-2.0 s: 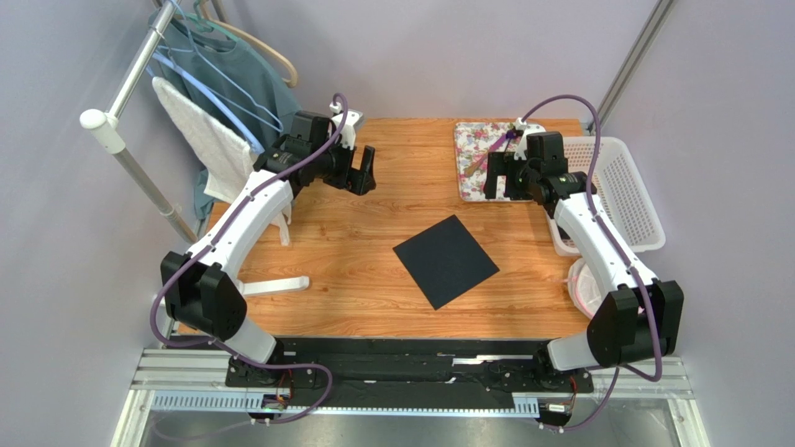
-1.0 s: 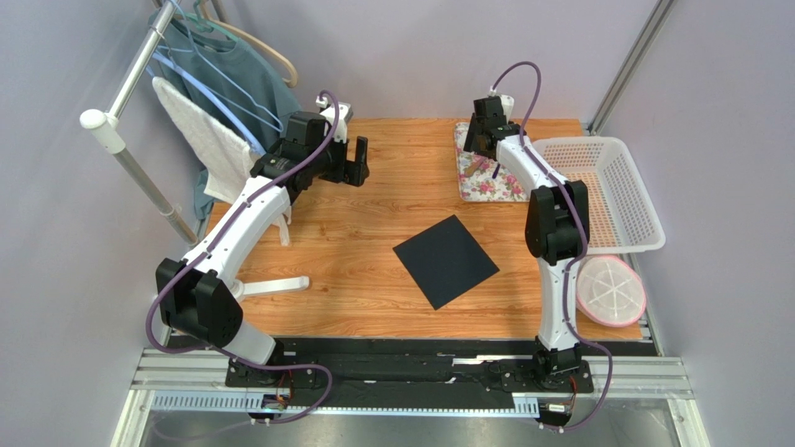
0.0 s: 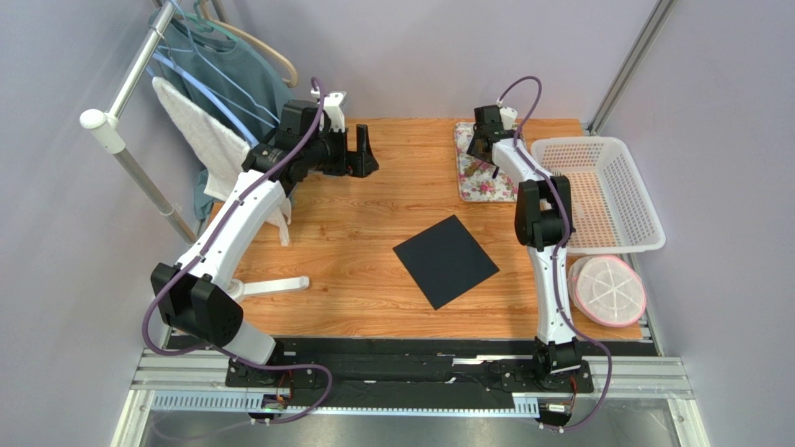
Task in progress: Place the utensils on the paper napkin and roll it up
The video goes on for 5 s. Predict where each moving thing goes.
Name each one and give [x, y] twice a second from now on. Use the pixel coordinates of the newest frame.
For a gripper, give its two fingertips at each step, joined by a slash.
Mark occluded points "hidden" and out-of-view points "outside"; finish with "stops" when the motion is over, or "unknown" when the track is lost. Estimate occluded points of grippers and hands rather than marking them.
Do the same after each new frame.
iridescent knife: [489, 151] [488, 151] [487, 151] [486, 151] [486, 151] [485, 152] [484, 159] [483, 168] stops
robot's left gripper: [346, 162]/[377, 165] [359, 158]/[388, 154] [360, 166]/[387, 159] [358, 172]/[385, 164] [356, 170]/[384, 162] [351, 168]/[380, 160] [348, 167]/[375, 158] [347, 168]/[375, 159] [354, 179]/[381, 177] [407, 216]/[422, 219] [423, 246]/[433, 248]
robot's right gripper: [479, 155]/[494, 161] [481, 158]/[484, 159] [481, 159]/[481, 159] [482, 170]/[484, 171] [472, 156]/[487, 159] [470, 159]/[482, 161] [476, 169]/[478, 169] [483, 185]/[486, 185] [476, 181]/[491, 181] [483, 179]/[488, 180] [484, 178]/[484, 178]

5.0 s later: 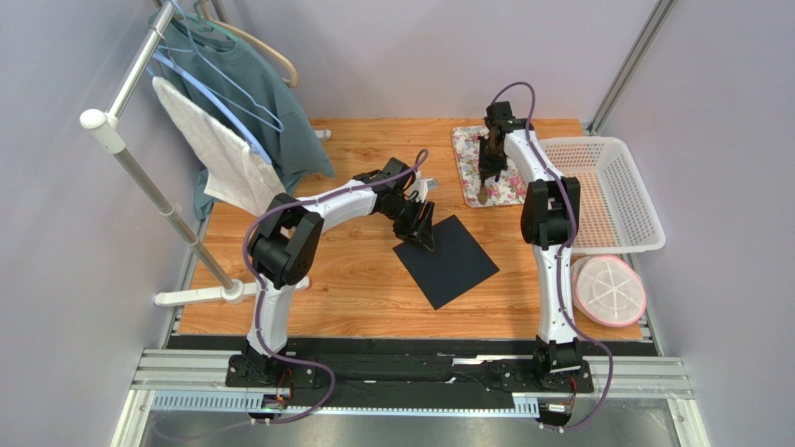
black paper napkin: [446, 261] [443, 261] [432, 260] [418, 253] stops
iridescent knife: [483, 170] [481, 170] [476, 168] [476, 174] [476, 174] [476, 174] [472, 177] [451, 194] [431, 224] [426, 227] [425, 228]
robot's left gripper: [423, 246]/[433, 248] [410, 255]/[417, 255] [399, 257]/[406, 257] [386, 251]/[404, 249] [381, 230]/[406, 231] [378, 212]/[404, 218] [369, 202]/[397, 209] [356, 190]/[387, 194] stops
robot's right gripper: [484, 178]/[484, 178] [482, 178]/[482, 178] [475, 176]/[475, 176] [471, 179]/[471, 179] [469, 176]/[482, 175] [475, 186]/[486, 185] [479, 188]/[480, 188] [442, 212]/[443, 212] [431, 229]/[432, 229] [425, 233]/[426, 233] [424, 234]/[424, 234]

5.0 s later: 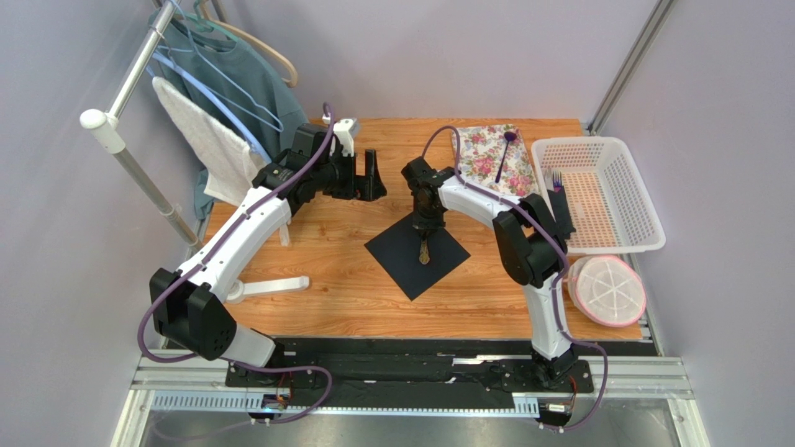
purple spoon: [504, 154] [504, 154] [504, 154] [504, 154] [504, 154] [504, 154] [504, 154] [502, 154] [481, 162] [447, 185] [427, 243]
robot's left gripper: [354, 188]/[384, 191] [355, 188]/[385, 191] [354, 188]/[384, 191] [355, 189]/[385, 191] [358, 184]/[387, 187] [360, 186]/[388, 189] [361, 187]/[389, 189] [362, 186]/[390, 188] [371, 173]/[396, 179] [360, 164]/[374, 205] [356, 188]/[364, 219]
robot's right gripper: [424, 234]/[424, 234] [424, 233]/[425, 233] [421, 234]/[427, 234] [413, 225]/[431, 226] [458, 160]/[481, 164] [493, 164]/[510, 168] [500, 157]/[512, 161] [506, 156]/[506, 156] [488, 117]/[488, 117] [444, 174]/[444, 174] [432, 246]/[432, 246]

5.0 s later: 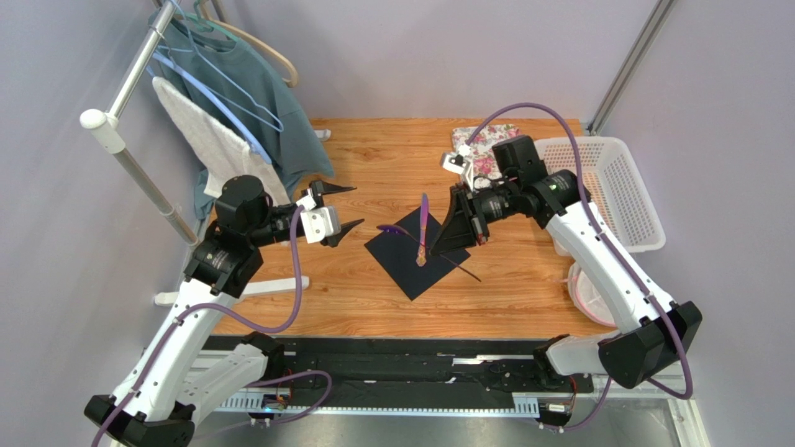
purple spoon: [426, 248] [422, 258] [417, 258] [421, 255] [438, 259] [443, 269] [443, 266] [440, 261] [444, 245] [440, 229] [423, 221]
robot's left gripper: [357, 189]/[364, 219] [368, 213]/[372, 241] [377, 230]/[378, 250] [382, 233]/[382, 233] [402, 248]/[402, 248] [405, 251]/[405, 251] [404, 249]/[404, 249] [403, 249]/[403, 249] [384, 201]/[403, 214] [360, 187]/[384, 207] [357, 217]/[381, 234]
robot's right gripper: [431, 251]/[431, 251] [424, 262]/[424, 262] [418, 262]/[418, 262] [416, 253]/[421, 236] [447, 234]/[455, 215] [434, 265]/[438, 248] [433, 270]/[436, 256] [436, 262]/[436, 262] [440, 252]/[440, 252] [434, 223]/[434, 223] [420, 221]/[420, 221]

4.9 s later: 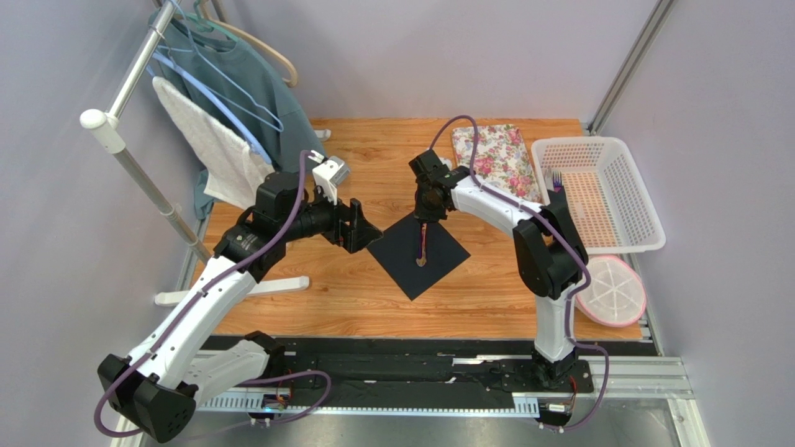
robot's left gripper: [358, 216]/[382, 232] [357, 221]/[380, 238] [357, 222]/[380, 238] [357, 221]/[380, 238] [358, 222]/[381, 241] [378, 245]/[385, 278] [401, 282]/[399, 296] [411, 297]/[409, 305] [417, 293]/[415, 301] stops
robot's right gripper: [421, 221]/[421, 221] [417, 220]/[417, 220] [418, 224]/[418, 224] [417, 224]/[420, 224] [416, 226]/[420, 226] [421, 206]/[435, 208] [437, 216]/[454, 221] [434, 220]/[448, 225] stops

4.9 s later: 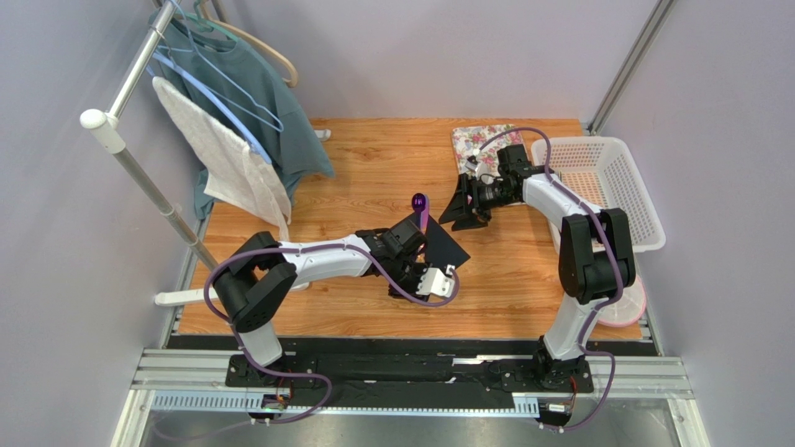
robot's left gripper: [419, 292]/[415, 303] [418, 295]/[416, 303] [417, 298]/[416, 300] [422, 295]/[422, 295] [425, 264]/[425, 264] [422, 257]/[422, 257] [422, 252]/[422, 252] [421, 251]/[421, 251] [421, 244]/[421, 252] [416, 249]/[418, 252] [410, 262]/[413, 264]
robot's right gripper: [440, 221]/[451, 228] [440, 221]/[451, 228] [442, 221]/[453, 228] [443, 223]/[453, 229] [449, 240]/[452, 242] [449, 247]/[449, 247] [438, 257]/[438, 257] [434, 267]/[434, 267] stops

